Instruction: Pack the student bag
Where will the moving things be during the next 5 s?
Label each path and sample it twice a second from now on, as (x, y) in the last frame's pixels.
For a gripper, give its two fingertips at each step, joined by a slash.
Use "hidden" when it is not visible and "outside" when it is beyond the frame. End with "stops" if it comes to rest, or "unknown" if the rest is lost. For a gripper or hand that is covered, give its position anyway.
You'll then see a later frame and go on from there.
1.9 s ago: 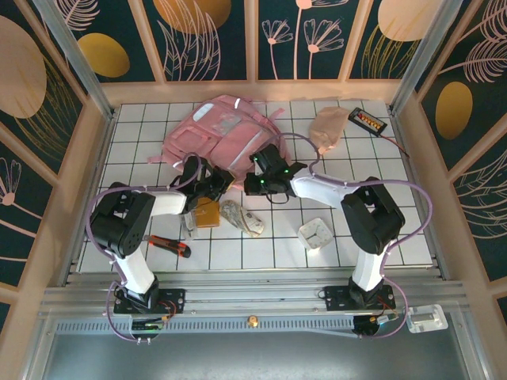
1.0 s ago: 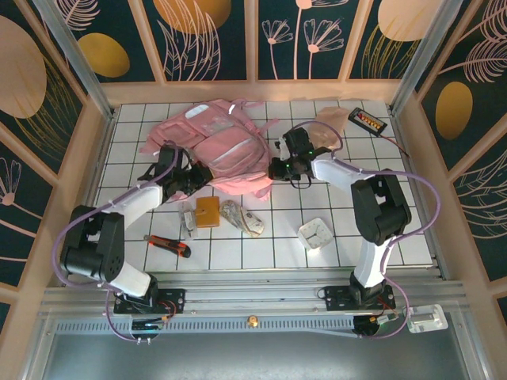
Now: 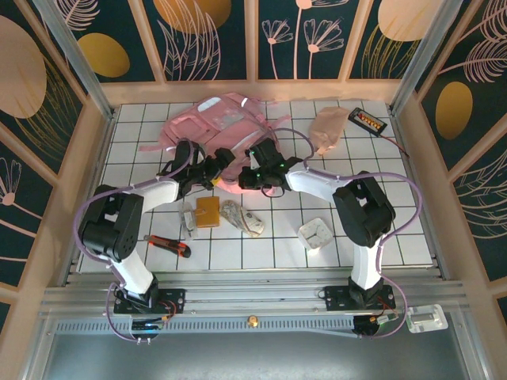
pink backpack: (219, 140) (219, 140) (216, 141) (212, 142) stops
robot's left gripper: (221, 175)/(234, 158) (217, 174)/(217, 174) (191, 175)/(191, 175) (159, 170)/(177, 157) (195, 185)/(208, 166) (205, 180)/(206, 179) (201, 183)/(201, 183) (200, 188)/(200, 188) (199, 190)/(199, 190) (176, 175)/(198, 164) (208, 152)/(229, 165)
robot's right gripper: (240, 183)/(241, 183) (267, 176)/(267, 176) (272, 164)/(272, 164) (241, 179)/(241, 179) (239, 178)/(239, 178) (243, 175)/(243, 175) (265, 163)/(265, 163) (270, 145)/(271, 145) (270, 136)/(273, 134) (276, 122)/(299, 118) (268, 143)/(284, 148)

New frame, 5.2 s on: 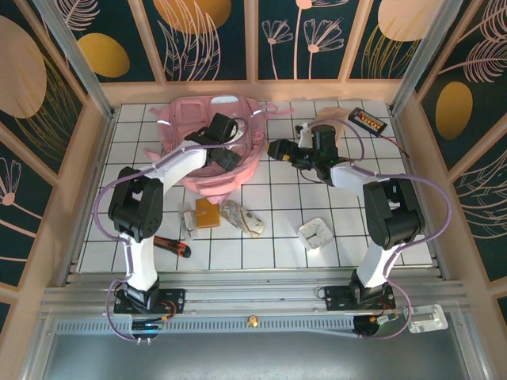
pink backpack: (212, 144) (212, 143) (209, 148) (207, 152) (206, 154) (206, 154) (206, 154) (207, 153) (211, 152) (214, 153) (218, 153)
robot's left gripper: (212, 145)/(231, 160) (229, 156)/(230, 157) (224, 147)/(224, 147) (215, 150)/(215, 150) (214, 151)/(214, 151) (215, 150)/(215, 150) (214, 150)/(214, 150) (213, 150)/(213, 150) (220, 142)/(220, 142) (227, 143)/(227, 143) (234, 144)/(234, 144)
robot's right gripper: (267, 150)/(282, 156) (265, 153)/(280, 158) (270, 156)/(287, 153) (267, 158)/(277, 143) (252, 158)/(257, 142) (245, 156)/(248, 143) (245, 154)/(245, 154) (248, 151)/(248, 151) (246, 154)/(246, 154) (249, 161)/(249, 161) (249, 163)/(249, 163)

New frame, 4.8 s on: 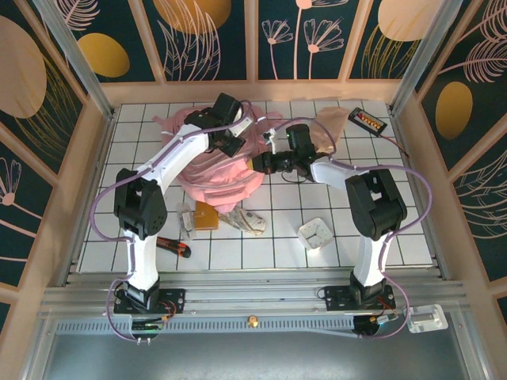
pink backpack: (216, 154) (219, 153) (222, 153) (225, 151) (227, 151) (229, 151) (231, 152) stops
robot's left gripper: (232, 145)/(232, 145) (240, 144)/(240, 144) (241, 142)/(241, 142) (248, 125)/(248, 125) (241, 123)/(241, 123) (247, 120)/(247, 120) (251, 121)/(251, 121) (251, 121)/(251, 121) (253, 122)/(253, 122) (225, 110)/(253, 118) (179, 172)/(209, 177)
robot's right gripper: (248, 166)/(248, 166) (247, 164)/(247, 164) (226, 172)/(227, 172) (210, 173)/(210, 173) (189, 165)/(189, 165) (183, 195)/(196, 192) (237, 174)/(251, 175) (273, 141)/(281, 150) (269, 114)/(271, 127) (261, 122)/(262, 129) (260, 127)/(260, 128)

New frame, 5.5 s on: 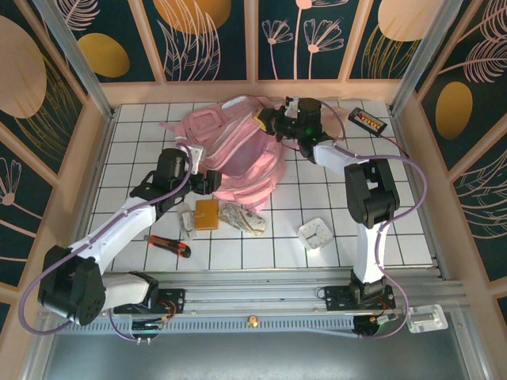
robot's left gripper: (198, 170)/(217, 174) (200, 171)/(214, 173) (204, 169)/(216, 170) (212, 168)/(217, 169) (213, 169)/(213, 169) (210, 170)/(214, 171) (210, 175)/(212, 175) (208, 176)/(208, 176) (200, 171)/(200, 171) (199, 173)/(199, 173) (198, 176)/(200, 176)
robot's right gripper: (254, 117)/(255, 118) (249, 109)/(249, 110) (248, 108)/(248, 109) (248, 107)/(248, 109) (248, 107)/(248, 108) (248, 107)/(248, 108) (249, 108)/(249, 109) (249, 109)/(250, 110) (250, 110)/(250, 112) (224, 126)/(229, 136) (222, 133)/(228, 144)

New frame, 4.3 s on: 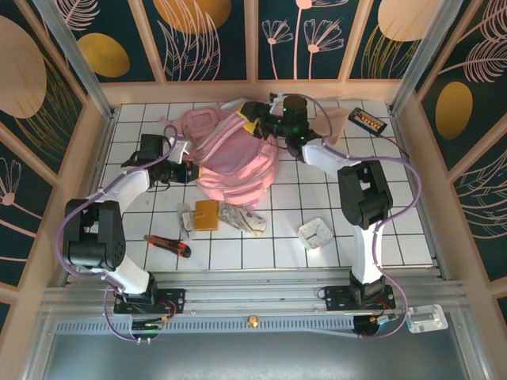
robot's left gripper: (199, 172)/(199, 172) (199, 176)/(199, 176) (197, 175)/(201, 175) (193, 177)/(200, 178) (192, 179)/(196, 179) (192, 181)/(192, 181) (178, 162)/(178, 162) (148, 145)/(176, 145) (199, 149)/(221, 169) (207, 143)/(208, 144) (208, 136)/(209, 136)
robot's right gripper: (237, 111)/(241, 121) (222, 133)/(226, 140) (224, 141)/(231, 151) (224, 143)/(230, 152) (225, 144)/(232, 153) (231, 151)/(232, 154) (233, 151)/(234, 153) (231, 138)/(232, 140) (226, 128)/(227, 130) (227, 125)/(231, 132) (312, 118)/(322, 129)

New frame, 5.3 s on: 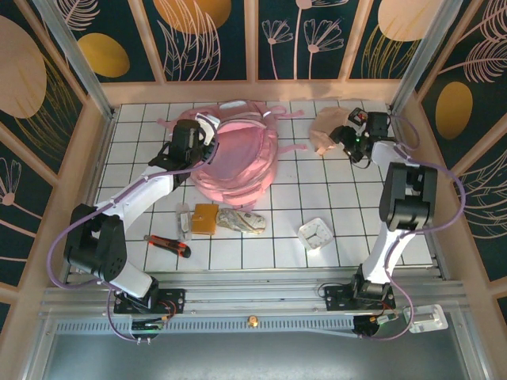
pink backpack: (227, 150) (228, 150) (228, 150) (231, 151) (234, 152) stops
peach cloth pouch: (327, 129) (327, 129) (320, 130) (314, 123) (257, 175) (239, 149) (227, 145) stops
robot's left gripper: (210, 137)/(210, 137) (211, 138)/(211, 138) (212, 139)/(212, 139) (215, 136)/(215, 136) (221, 130)/(221, 130) (228, 138)/(228, 138) (229, 137)/(229, 137) (227, 133)/(227, 133) (226, 132)/(226, 132) (224, 139)/(224, 139) (223, 142)/(224, 142)
robot's right gripper: (332, 137)/(343, 150) (337, 130)/(347, 141) (330, 130)/(330, 130) (327, 121)/(327, 121) (269, 168)/(269, 168) (246, 138)/(246, 138) (233, 130)/(236, 137) (238, 127)/(250, 142) (244, 148)/(266, 150) (252, 228)/(263, 205) (248, 237)/(252, 211)

